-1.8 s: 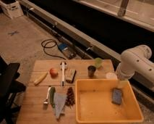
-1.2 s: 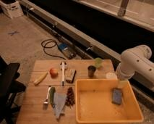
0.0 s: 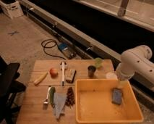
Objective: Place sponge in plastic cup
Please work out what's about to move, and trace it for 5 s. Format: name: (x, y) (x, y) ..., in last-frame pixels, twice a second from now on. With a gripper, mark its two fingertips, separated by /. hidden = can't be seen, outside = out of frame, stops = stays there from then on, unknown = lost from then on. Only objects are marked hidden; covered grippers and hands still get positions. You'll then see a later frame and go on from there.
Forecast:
robot's right gripper: (119, 88)/(115, 74) (118, 92)/(112, 77) (121, 98)/(116, 83) (122, 99)/(116, 84) (121, 100)/(117, 86) (121, 100)/(118, 87) (120, 99)/(118, 86) (120, 100)/(117, 87) (120, 101)/(118, 88) stops

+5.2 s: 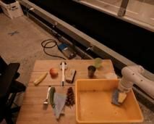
blue sponge: (117, 97) (116, 97) (116, 99) (116, 98) (116, 93) (116, 83) (114, 64) (111, 57) (109, 56) (103, 53) (101, 53)
robot's right gripper: (119, 101)/(118, 89) (118, 99)/(117, 92) (118, 96)/(118, 95) (119, 93)/(119, 92) (119, 90)/(119, 89) (121, 79)/(121, 78) (119, 60)/(119, 59) (115, 53)/(115, 52) (114, 53)/(114, 52) (106, 49)/(106, 48) (104, 49)/(104, 48)

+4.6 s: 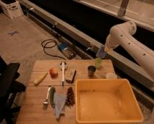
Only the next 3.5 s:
blue sponge: (102, 52) (101, 53) (100, 54) (100, 55) (101, 55) (100, 57) stops
robot's right gripper: (106, 49)/(106, 48) (104, 49)/(104, 48) (103, 51)/(104, 51) (105, 52)/(105, 52) (106, 53)/(107, 52) (106, 55)/(106, 54) (104, 59)/(106, 54) (103, 62)/(106, 51)

